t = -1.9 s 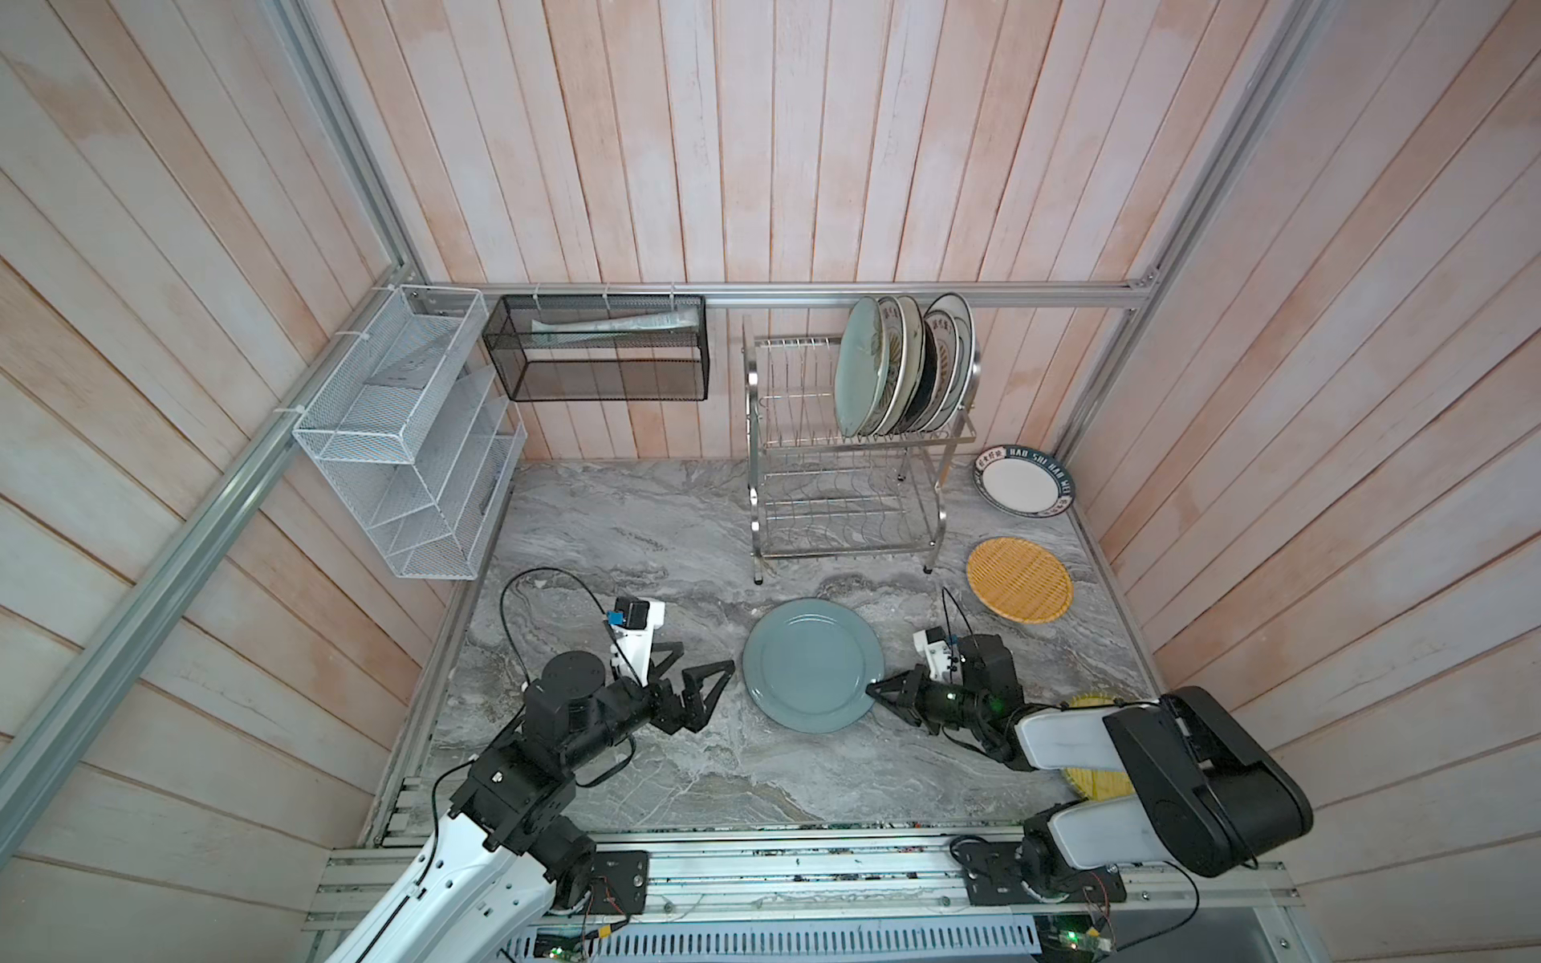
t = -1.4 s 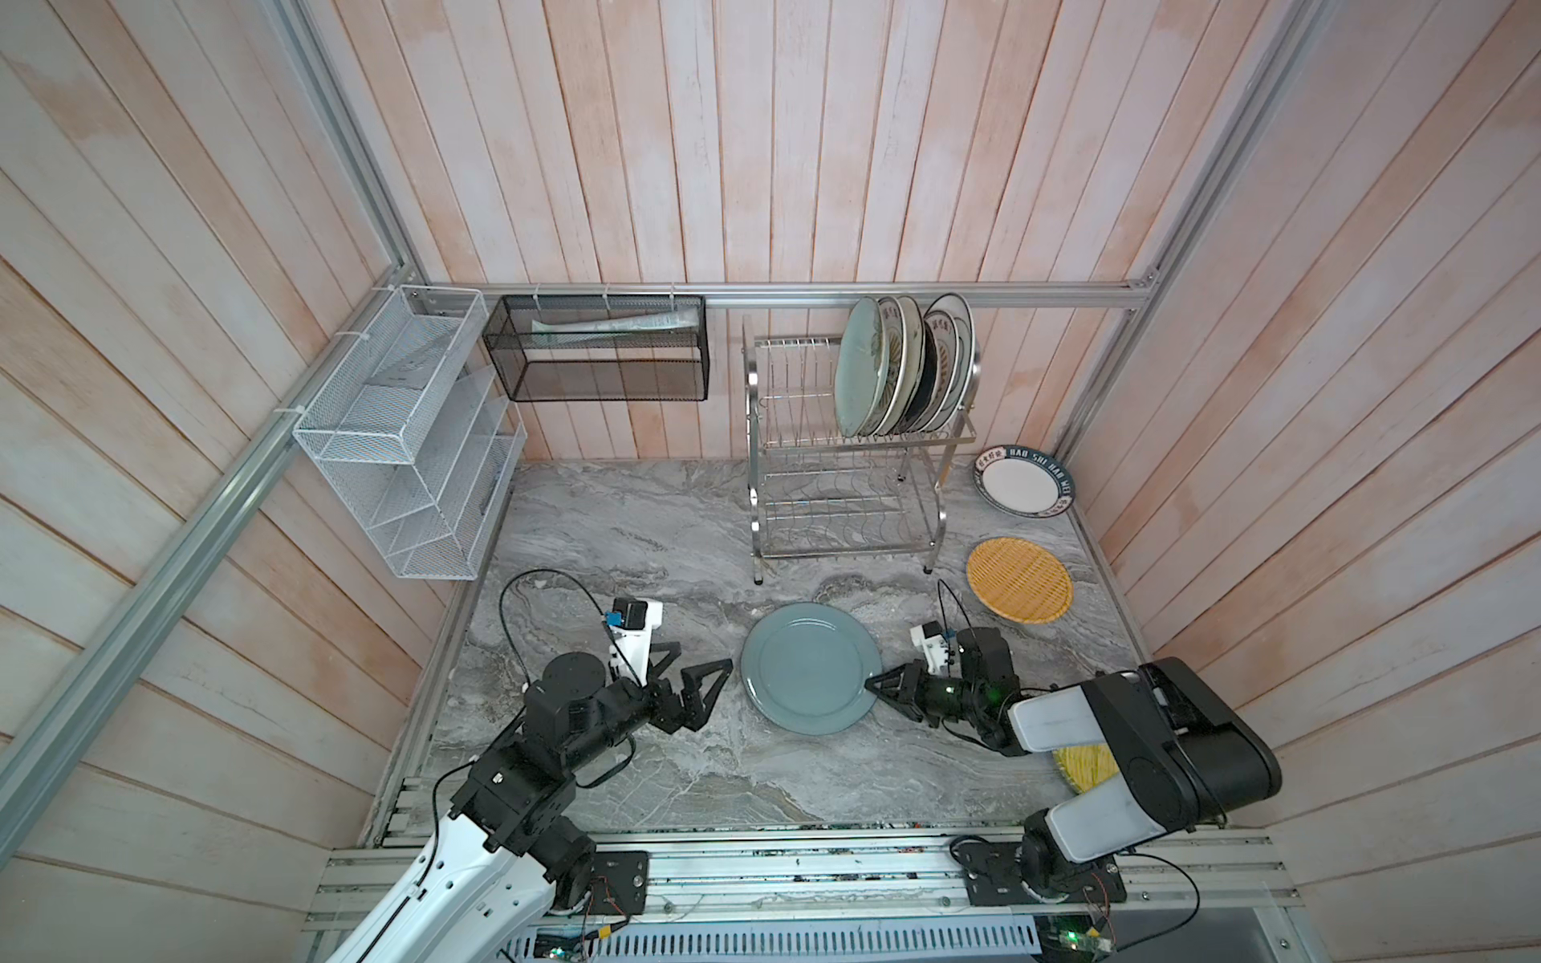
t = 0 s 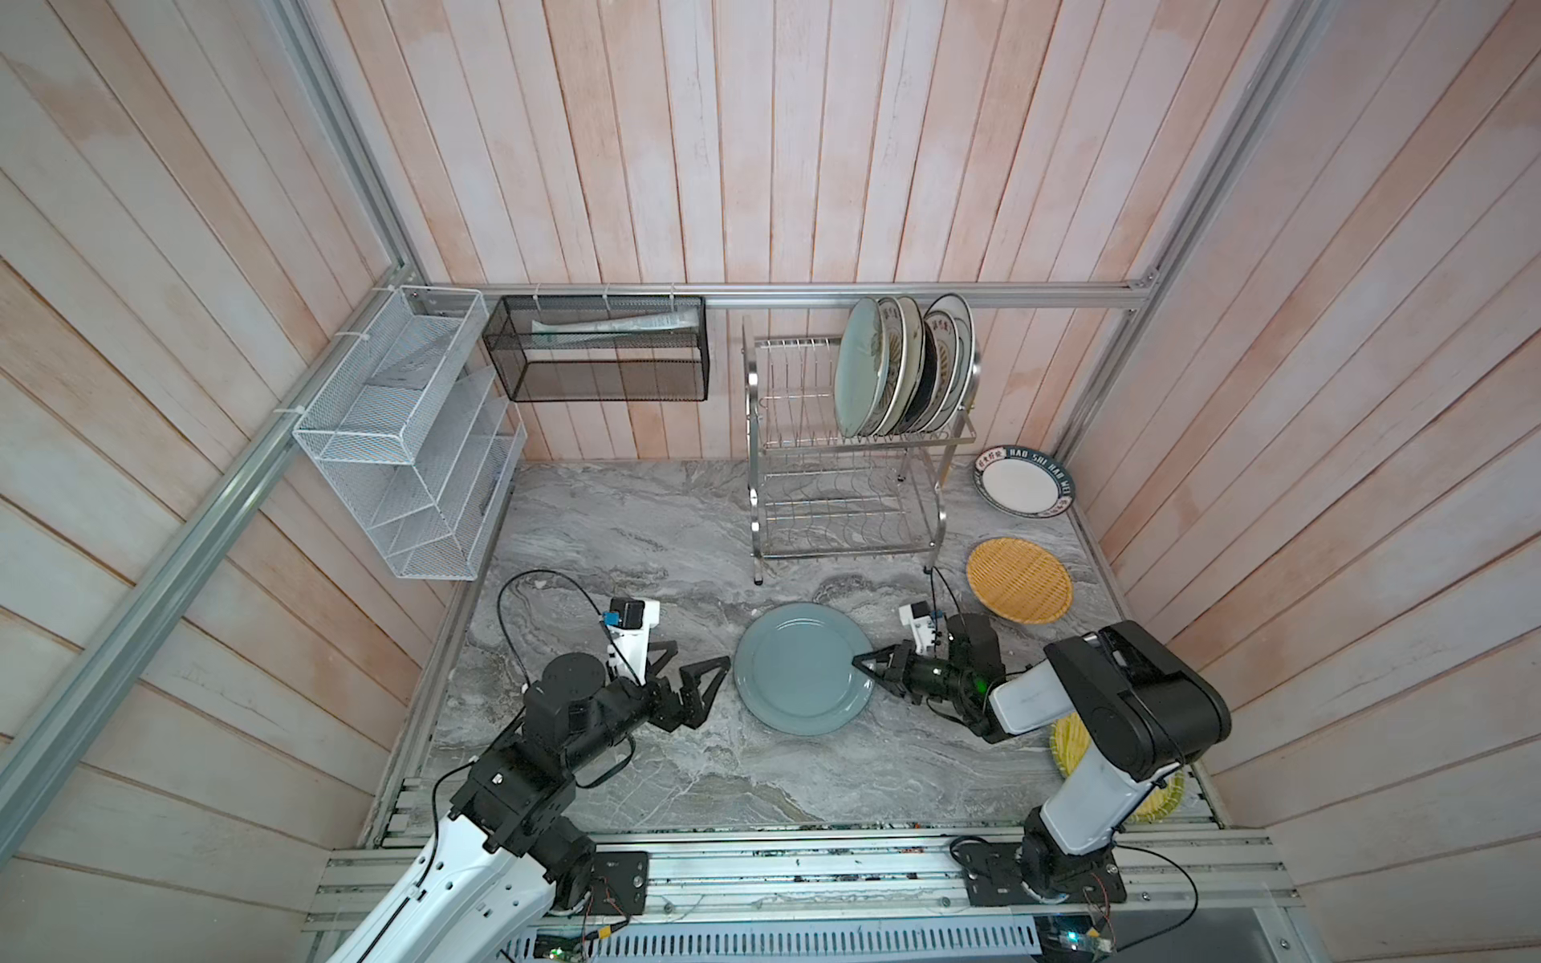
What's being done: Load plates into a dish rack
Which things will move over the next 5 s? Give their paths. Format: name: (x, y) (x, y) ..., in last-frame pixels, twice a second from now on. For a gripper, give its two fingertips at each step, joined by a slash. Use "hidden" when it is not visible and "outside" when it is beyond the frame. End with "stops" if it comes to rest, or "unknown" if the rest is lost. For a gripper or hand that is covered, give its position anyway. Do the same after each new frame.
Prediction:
grey-green plate: (802, 667) (832, 642) (861, 608) (884, 599) (891, 599) (895, 605) (867, 628) (843, 597) (836, 378) (850, 330) (857, 332)
robot's left gripper: (678, 645)/(728, 662) (683, 631)/(727, 644) (807, 647)/(856, 706) (880, 632)/(908, 690) (906, 636)/(915, 660) (919, 638)/(921, 642) (884, 666)/(886, 671) (831, 622)/(835, 627) (834, 405)/(840, 407) (851, 331)/(856, 331) (857, 332)/(862, 332)
robot's right gripper: (855, 662)/(857, 664) (885, 637)/(888, 640) (918, 604)/(921, 607) (938, 603)/(940, 606) (947, 605)/(949, 609) (954, 608)/(956, 611) (935, 559)/(960, 598) (939, 549)/(979, 567) (910, 598)/(947, 590) (915, 609)/(949, 588) (917, 615)/(949, 591)

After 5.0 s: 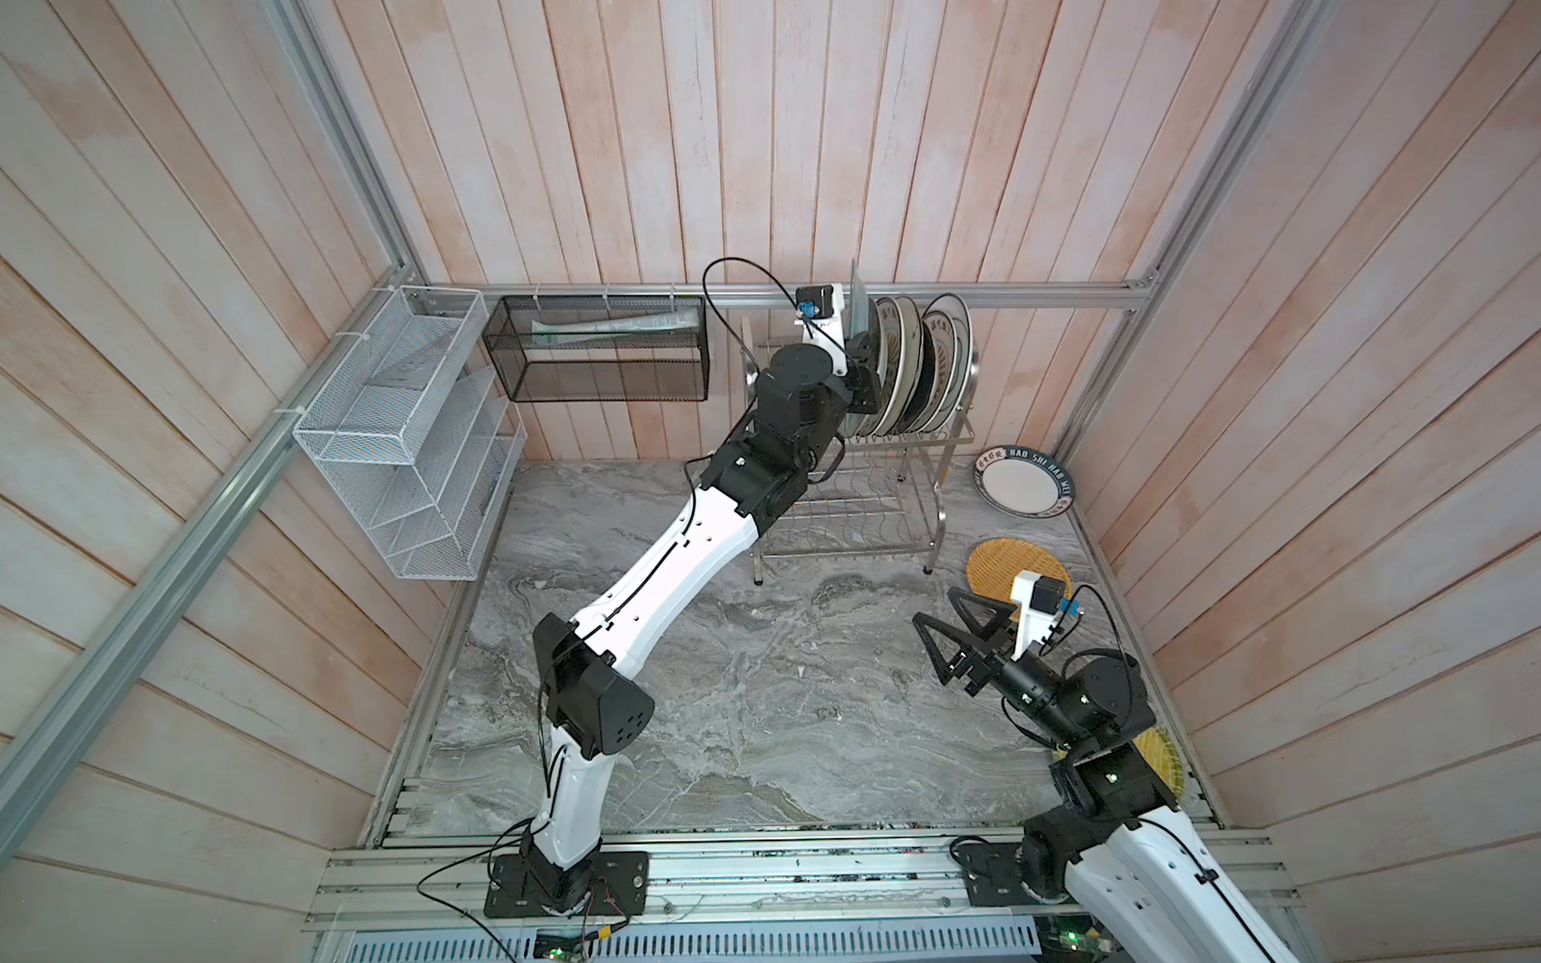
robot's left gripper: (857, 332)/(862, 332) (846, 328)/(851, 328) (850, 337)/(855, 337) (849, 348)/(854, 348) (857, 350)/(866, 351) (858, 337)/(877, 339) (833, 303)/(855, 304) (729, 378)/(796, 391) (689, 556)/(740, 600) (669, 628)/(719, 656) (653, 632)/(705, 656)
robot's right gripper: (917, 615)/(949, 591) (914, 615)/(945, 593) (914, 616)/(945, 593) (913, 617)/(944, 596) (913, 618)/(945, 597) (913, 620)/(944, 599) (915, 616)/(948, 597) (926, 598)/(963, 585) (957, 575)/(999, 590) (1015, 589)/(1037, 630) (1049, 600)/(1059, 644)

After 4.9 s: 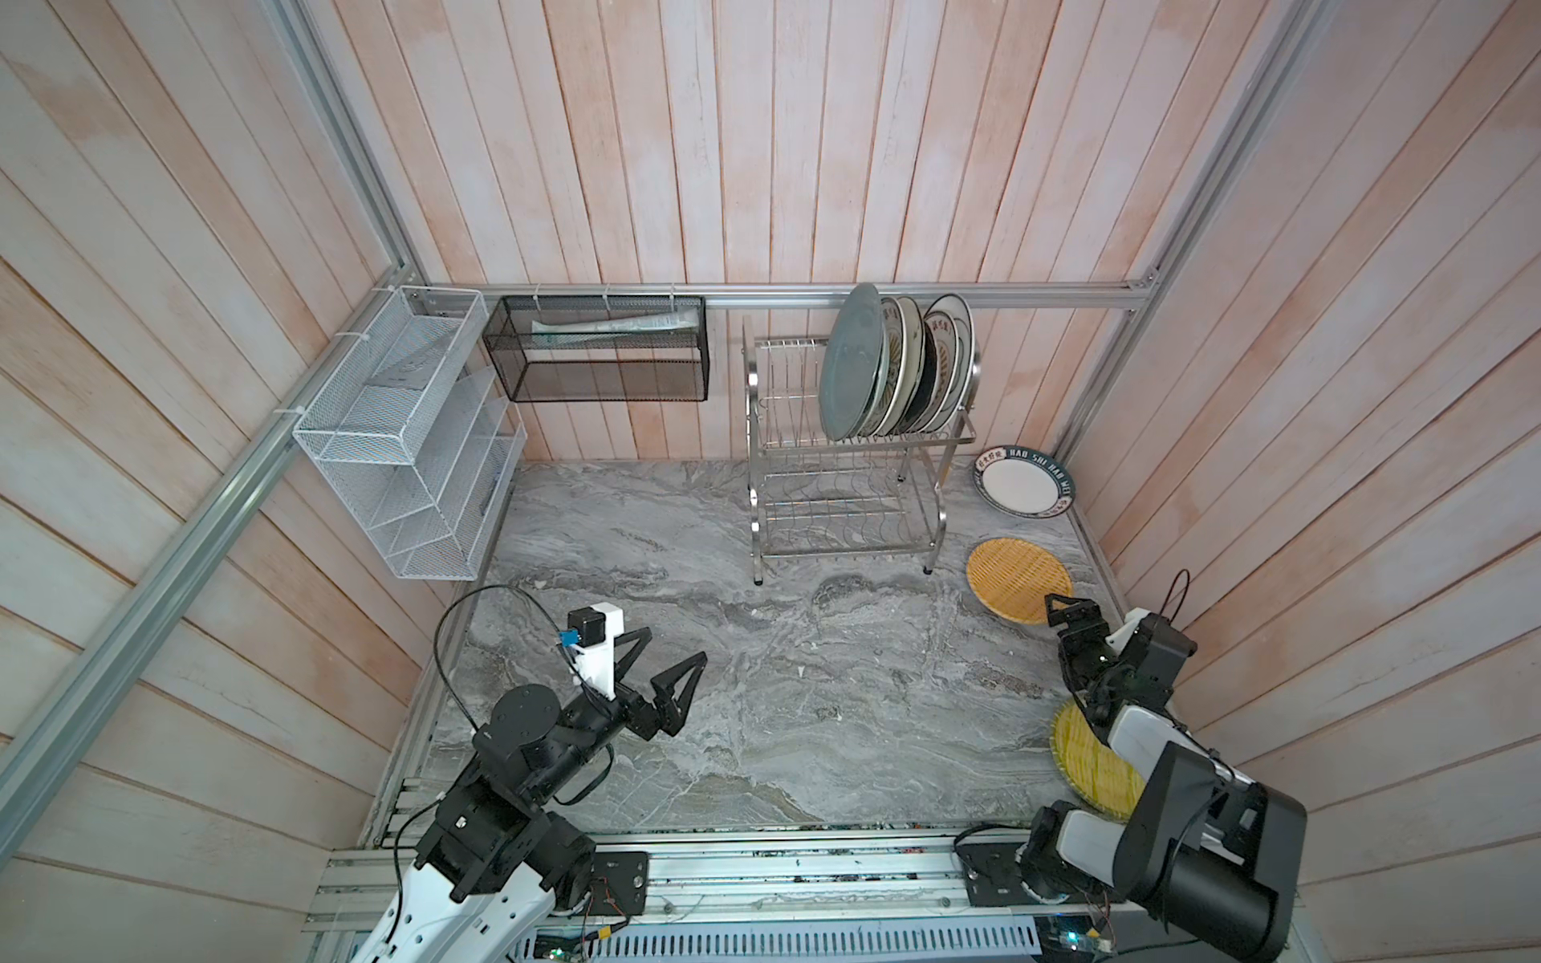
orange woven plate: (1018, 580) (1018, 580) (1018, 580) (1018, 580) (1020, 578) (1027, 575) (1029, 577) (986, 596) (954, 601) (925, 603) (908, 605)
robot's left gripper: (652, 631)/(705, 656) (653, 631)/(706, 656) (653, 631)/(705, 655) (654, 632)/(706, 656) (653, 629)/(706, 652) (654, 628)/(706, 650) (641, 624)/(695, 641) (650, 616)/(700, 638) (745, 644)/(789, 676) (866, 624)/(897, 669) (896, 638)/(907, 665)
robot's right gripper: (1049, 597)/(1061, 643) (1039, 606)/(1046, 645) (1040, 602)/(1042, 635) (1045, 591)/(1043, 619) (1044, 598)/(1042, 610) (1045, 609)/(1044, 613) (1066, 606)/(1066, 610) (1031, 610)/(1033, 615) (956, 615)/(958, 619) stops

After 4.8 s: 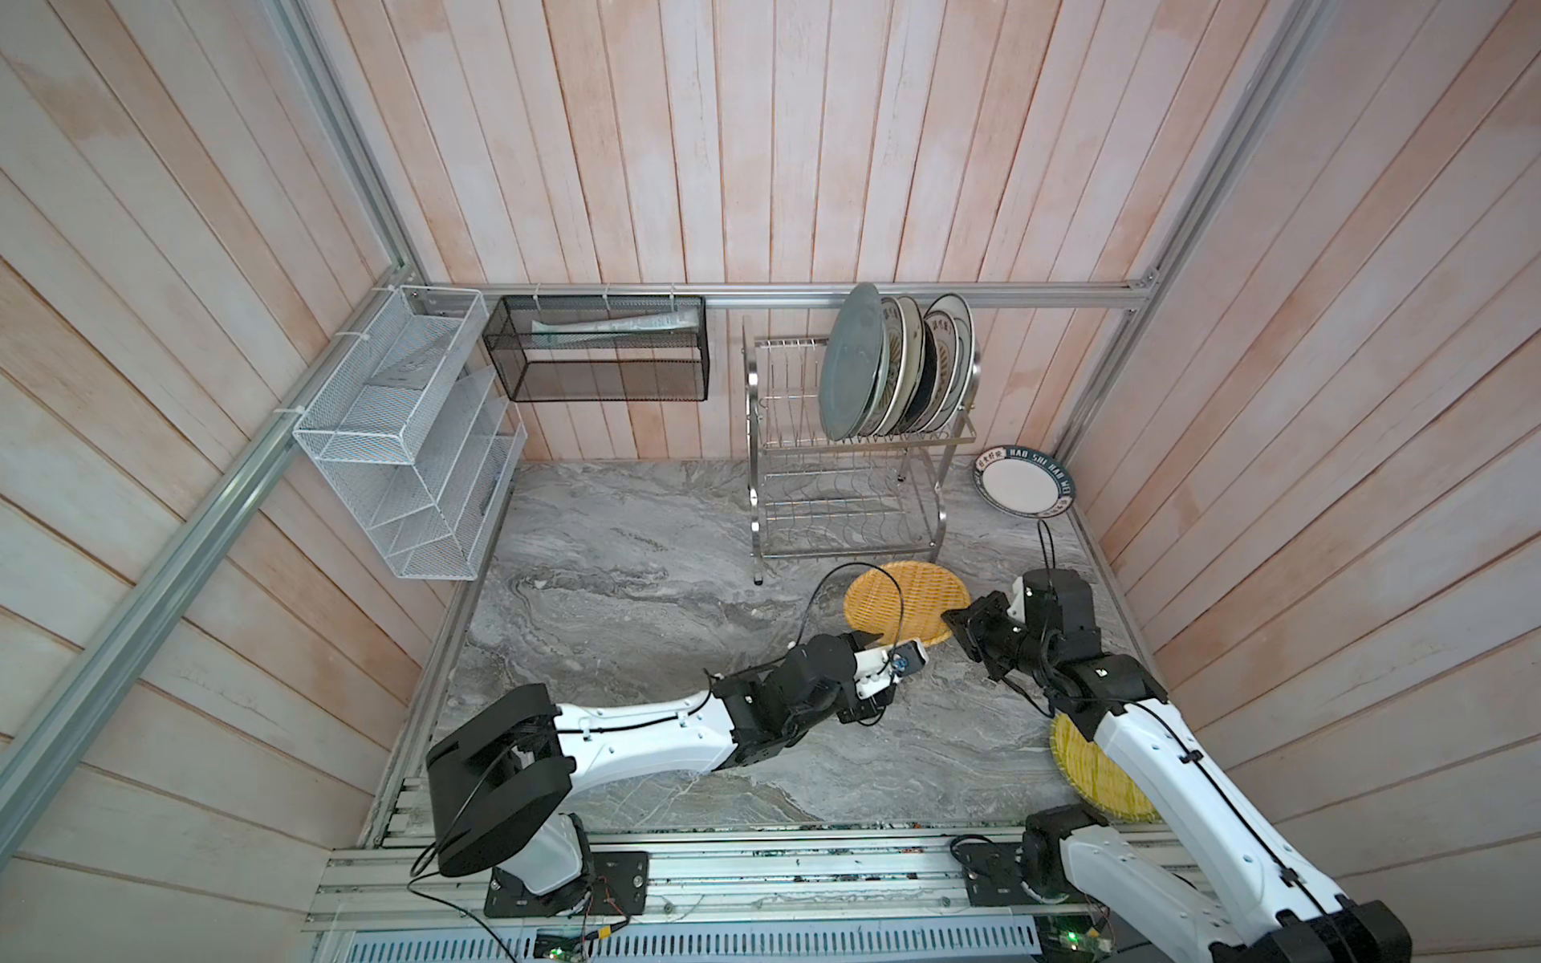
orange woven plate: (908, 604) (909, 607) (905, 617) (893, 637) (884, 639) (881, 541) (851, 351) (828, 334) (828, 353) (828, 372) (830, 377)
robot's left gripper: (883, 636)/(899, 671) (902, 637)/(907, 652) (913, 649)/(914, 653) (897, 654)/(898, 658) (869, 687)/(872, 692) (864, 587)/(869, 591) (844, 387)/(850, 388) (826, 352)/(831, 352) (833, 366)/(837, 366) stops
robot's right gripper: (946, 614)/(948, 618) (947, 617)/(949, 621) (950, 622)/(952, 626) (939, 565)/(964, 615) (956, 532)/(983, 568) (945, 573)/(969, 575) (949, 604)/(968, 586) (943, 616)/(961, 597) (942, 621)/(959, 603) stops

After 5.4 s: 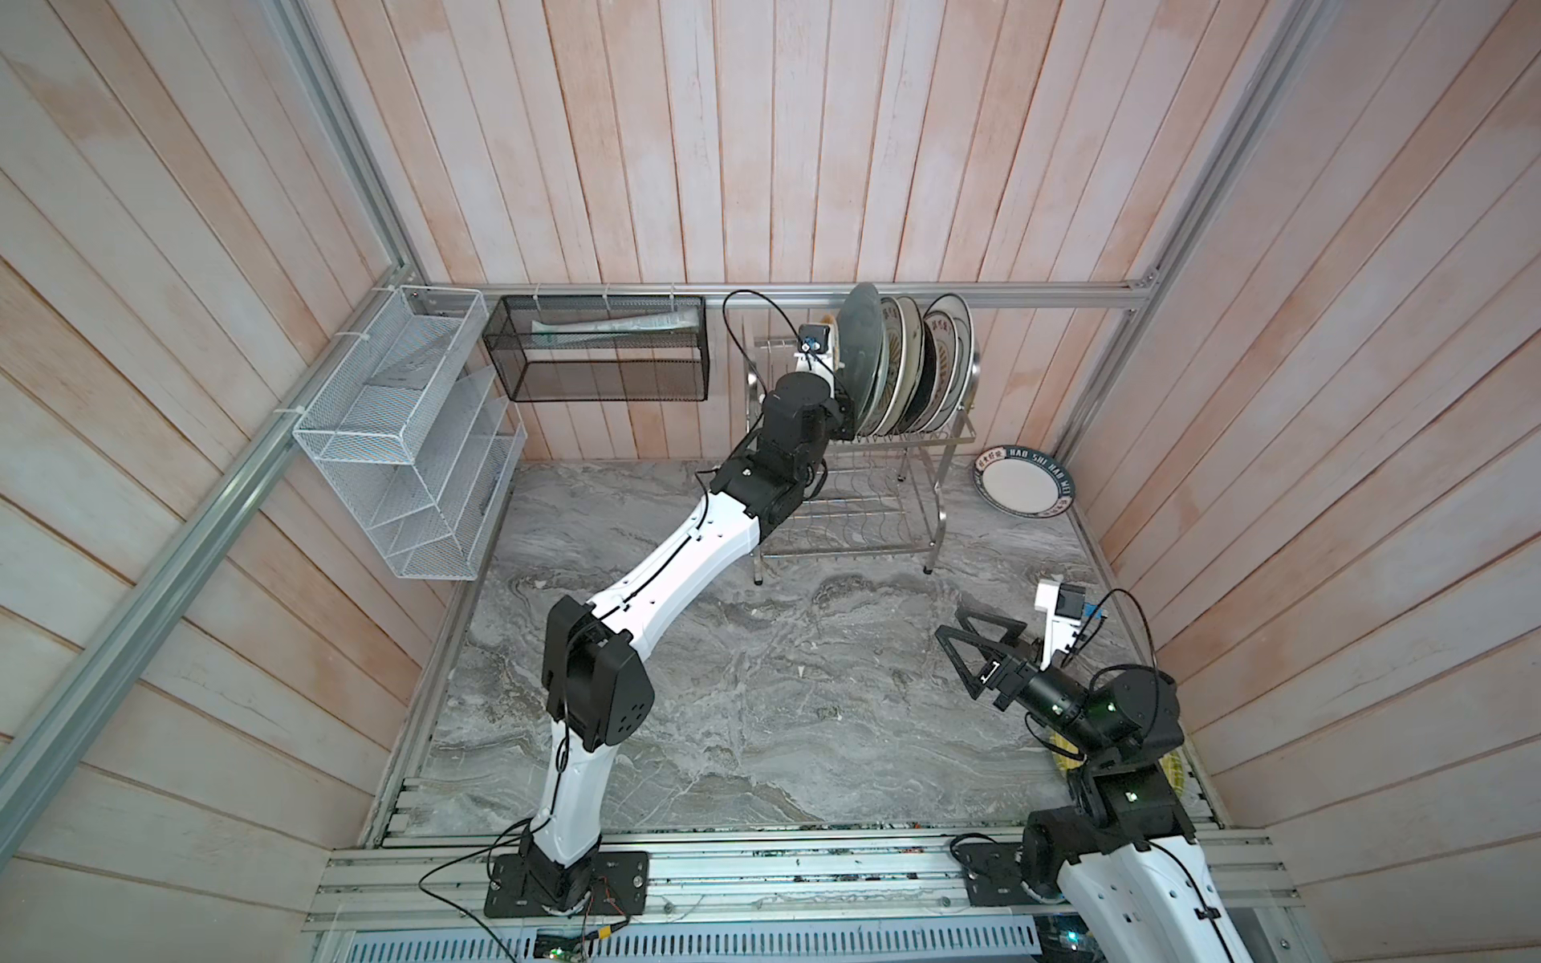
robot's left gripper: (825, 370)/(840, 371) (828, 361)/(853, 364) (810, 329)/(844, 333) (708, 449)/(774, 485) (676, 594)/(731, 635) (649, 629)/(706, 654) (635, 640)/(692, 659) stops
robot's right gripper: (941, 627)/(959, 611) (941, 626)/(959, 612) (947, 617)/(967, 606) (954, 584)/(982, 584) (1019, 528)/(1053, 555) (1054, 534)/(1061, 578) (1061, 519)/(1059, 557) (1059, 508)/(1056, 537) (1047, 499)/(1046, 519) (1039, 507)/(1039, 509) (1044, 522)/(1044, 525)

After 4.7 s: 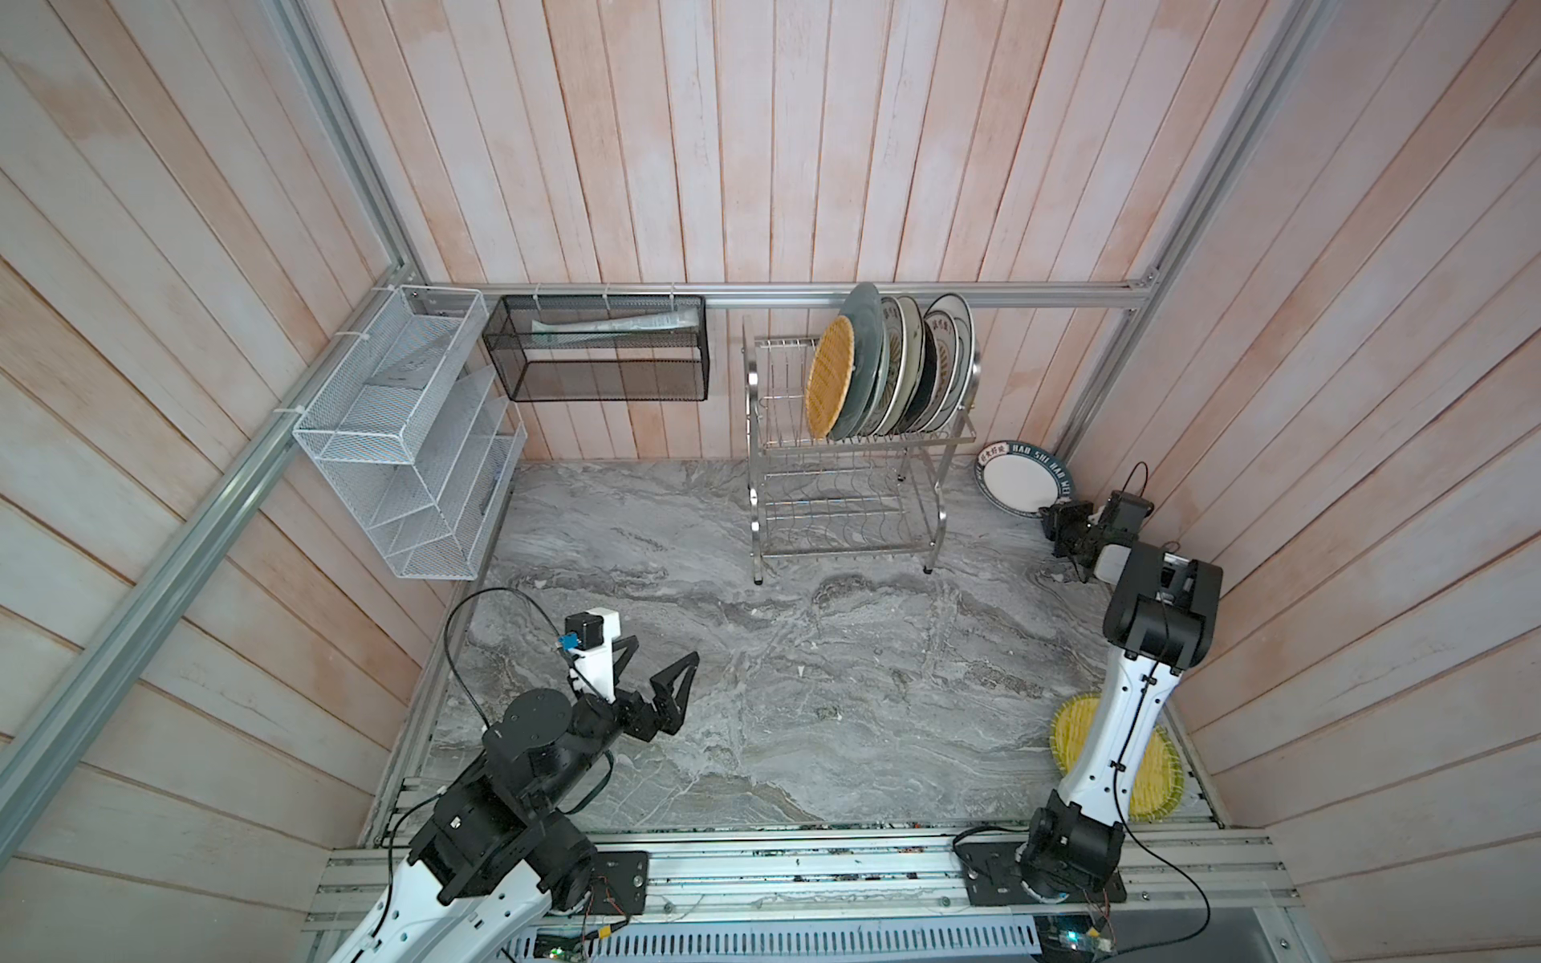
white plate with green lettered rim: (1026, 477) (1049, 500) (1062, 531) (1013, 564) (944, 586) (911, 592) (903, 592) (904, 595) (892, 608) (862, 619) (862, 524)
robot's left gripper: (638, 640)/(697, 657) (638, 640)/(696, 657) (639, 639)/(697, 659) (663, 636)/(715, 664) (786, 634)/(836, 682) (869, 619)/(895, 680) (903, 618)/(913, 651) (913, 632)/(914, 636) (905, 637)/(906, 641) (860, 670)/(862, 675) (836, 599)/(840, 605)
robot's right gripper: (1039, 509)/(1039, 511) (1070, 520)/(1070, 523) (1086, 575)/(1086, 578) (1058, 605)/(1059, 609) (973, 616)/(974, 619) (951, 618)/(953, 621) (945, 617)/(947, 620) (946, 616)/(948, 619) (937, 589)/(958, 626) (940, 528)/(975, 562) (925, 581)/(955, 577)

